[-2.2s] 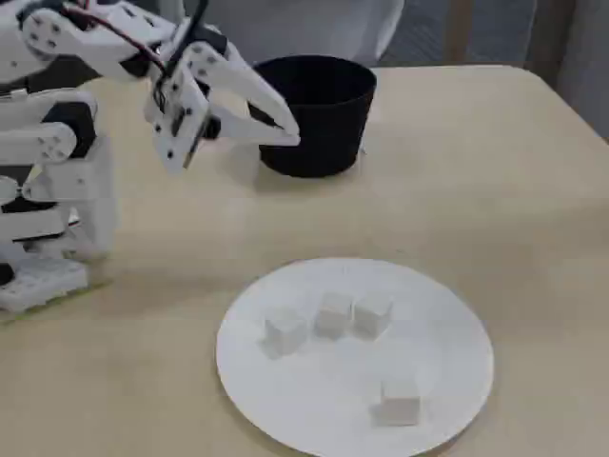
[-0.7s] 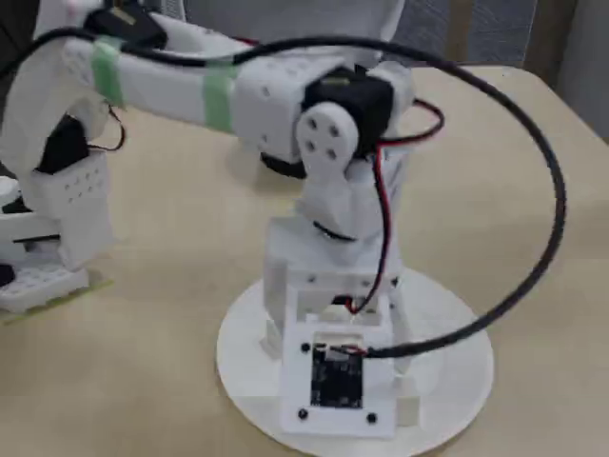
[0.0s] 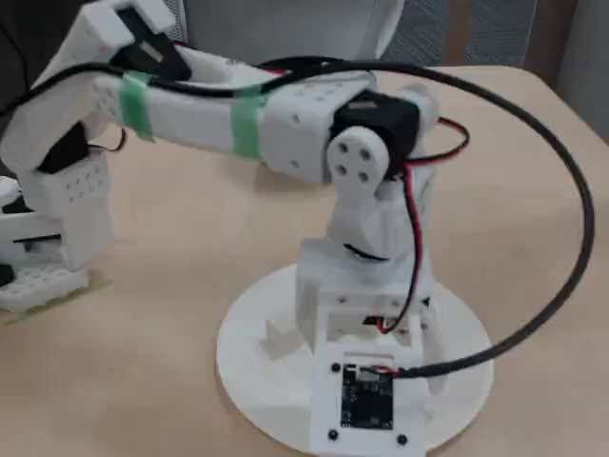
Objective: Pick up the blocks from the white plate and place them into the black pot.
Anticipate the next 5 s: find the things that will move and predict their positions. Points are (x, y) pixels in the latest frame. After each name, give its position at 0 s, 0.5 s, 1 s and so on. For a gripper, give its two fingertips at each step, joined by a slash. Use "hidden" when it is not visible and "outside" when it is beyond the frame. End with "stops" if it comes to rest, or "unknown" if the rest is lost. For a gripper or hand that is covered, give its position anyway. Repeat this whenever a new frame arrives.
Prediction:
gripper: (339, 386)/(429, 393) (382, 393)/(408, 394) (476, 97)/(501, 82) outside (331, 77)/(343, 65) (318, 87)/(338, 68) (375, 121)/(375, 121) (277, 248)/(277, 248) (253, 294)/(261, 301) (268, 306)/(316, 334) (257, 316)/(307, 344)

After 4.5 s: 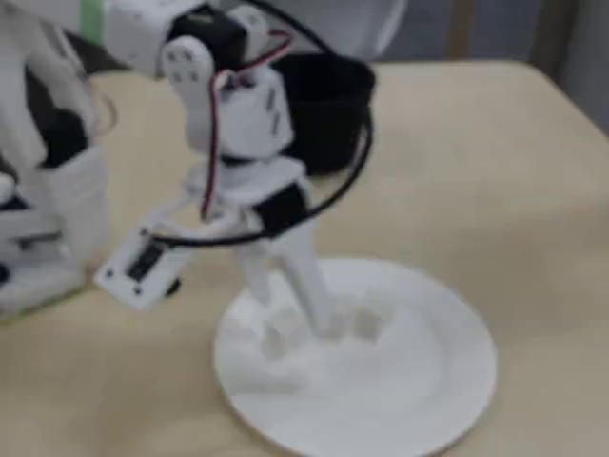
white cube: (285, 331) (289, 332) (293, 333) (383, 173) hidden hidden hidden hidden hidden hidden hidden
gripper: (268, 306)/(316, 334) (257, 316)/(307, 344) (289, 340)/(304, 349) (415, 232)/(434, 224) (352, 15)/outside (327, 55)/(338, 42) (317, 64)/(329, 51) (320, 70)/(321, 69) (368, 152)/(368, 152) (345, 222)/(345, 222) (370, 244)/(382, 245)

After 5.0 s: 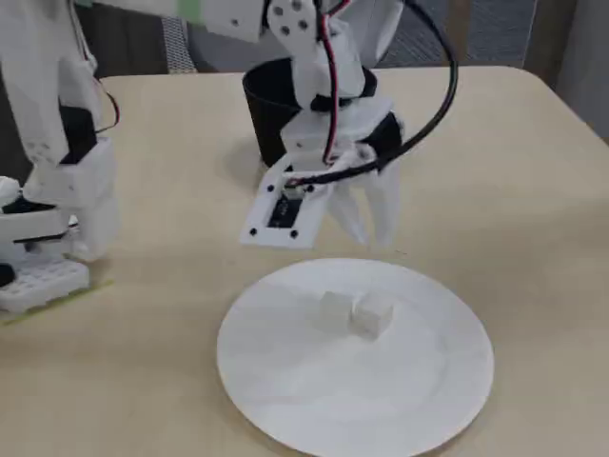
white cube: (373, 314) (373, 314) (373, 314) (375, 316) (376, 317) (378, 319) (378, 340) (379, 347) (378, 342) (521, 201) hidden
gripper: (370, 244)/(382, 245) (365, 277)/(404, 284) (360, 299)/(402, 310) (379, 302)/(415, 310) (405, 317)/(410, 318) (387, 318)/(421, 327) (378, 328)/(418, 338) (370, 335)/(404, 354) (372, 346)/(388, 356) (518, 228)/(539, 219) outside

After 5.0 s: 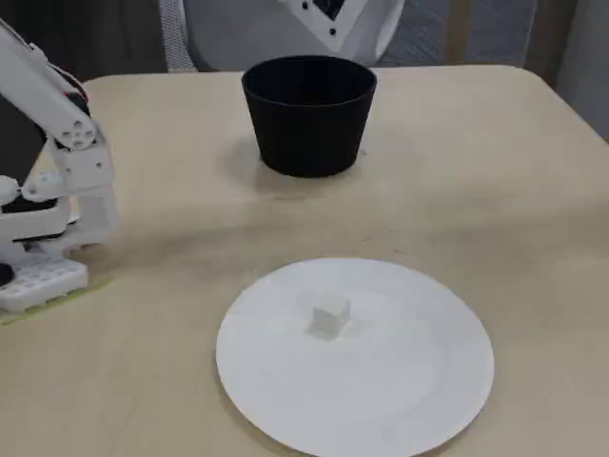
white cube: (333, 313) (333, 313) (333, 313) (333, 313) (333, 313) (333, 313) (335, 314) (339, 314) (343, 315) (420, 136) hidden
gripper: outside (314, 66)/(323, 51) (311, 69)/(323, 49) (372, 112)/(372, 111) (338, 228)/(338, 228) (317, 286)/(317, 286) (309, 292)/(359, 300) (306, 313)/(358, 328) (338, 317)/(356, 322) (436, 172)/(454, 162) outside

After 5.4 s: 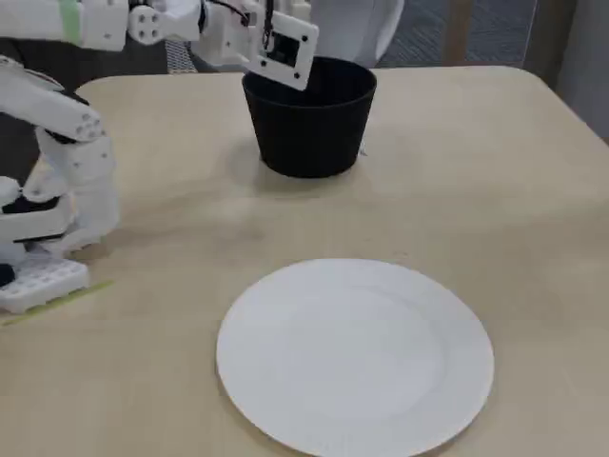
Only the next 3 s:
gripper: (298, 26)/(302, 9) (295, 49)/outside (300, 50)/(302, 43) (295, 145)/(295, 145) (262, 210)/(262, 210) (259, 216)/(259, 216) (259, 216)/(259, 216)

